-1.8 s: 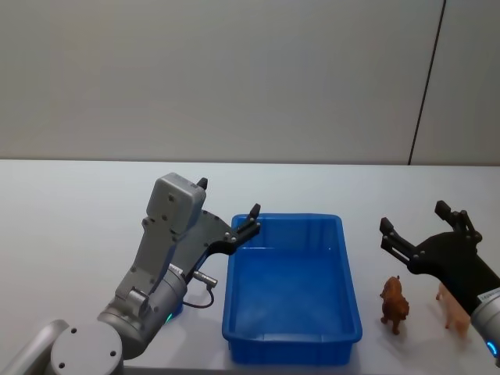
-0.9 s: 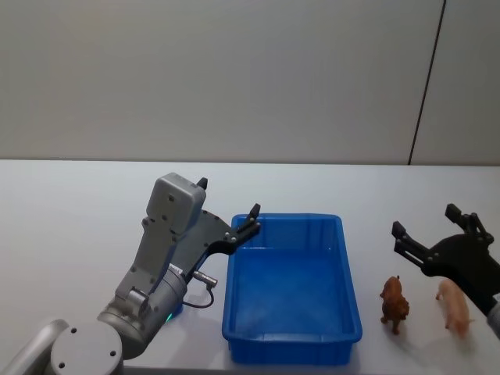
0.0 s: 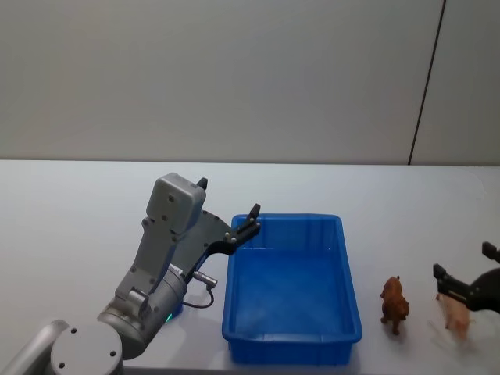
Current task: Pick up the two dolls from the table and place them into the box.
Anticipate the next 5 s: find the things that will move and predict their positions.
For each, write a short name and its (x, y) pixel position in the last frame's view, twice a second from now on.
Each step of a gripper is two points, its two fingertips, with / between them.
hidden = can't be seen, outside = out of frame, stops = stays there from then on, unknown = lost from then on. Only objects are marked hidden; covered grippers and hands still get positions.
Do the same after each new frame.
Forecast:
pink toy pig: (454, 305) (454, 305) (454, 305) (453, 295) (452, 284) (411, 285) (358, 289) (295, 295) (268, 307) (264, 315) (264, 315)
robot's right gripper: (434, 272)/(480, 250) (438, 301)/(481, 278) (432, 322)/(473, 300) (435, 322)/(459, 311) (440, 305)/(456, 300) (426, 259)/(443, 254) (366, 245)/(382, 238) (307, 264)/(332, 249) (293, 267)/(335, 241) (328, 259)/(371, 235) (367, 274)/(410, 252)

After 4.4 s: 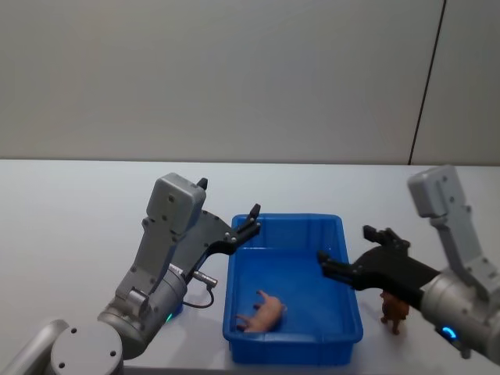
brown toy lion: (395, 303) (395, 303) (395, 303) (395, 303) (395, 303) (393, 284) (392, 260) (372, 267) (339, 294) (305, 322) (305, 322)
robot's right gripper: (320, 259)/(363, 235) (360, 268)/(403, 246) (381, 297)/(424, 274) (380, 317)/(422, 292) (377, 319)/(414, 298) (385, 314)/(404, 304) (386, 286)/(406, 278) (359, 246)/(379, 237) (316, 251)/(335, 239) (291, 267)/(330, 243) (315, 252)/(358, 227)

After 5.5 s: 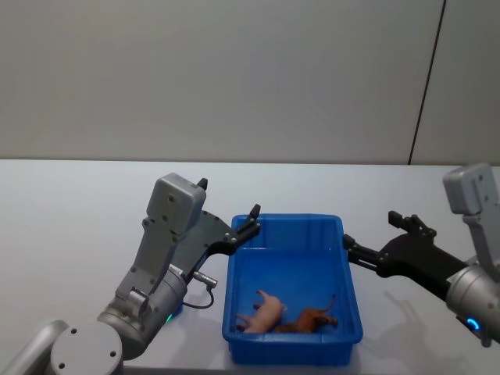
round blue toy: (167, 301) (167, 301) (167, 301) (167, 301) (167, 301) (168, 300) (170, 300) (174, 284) (207, 248) (251, 232) (261, 265)
robot's left gripper: (202, 182)/(252, 206) (183, 202)/(235, 224) (147, 247)/(199, 265) (133, 273)/(181, 290) (135, 276)/(178, 295) (145, 276)/(183, 296) (161, 287)/(186, 302) (169, 276)/(187, 288) (197, 229)/(211, 241) (246, 197)/(266, 218) (264, 186)/(295, 221)
robot's right gripper: (345, 243)/(387, 220) (355, 240)/(397, 217) (358, 239)/(400, 216) stops

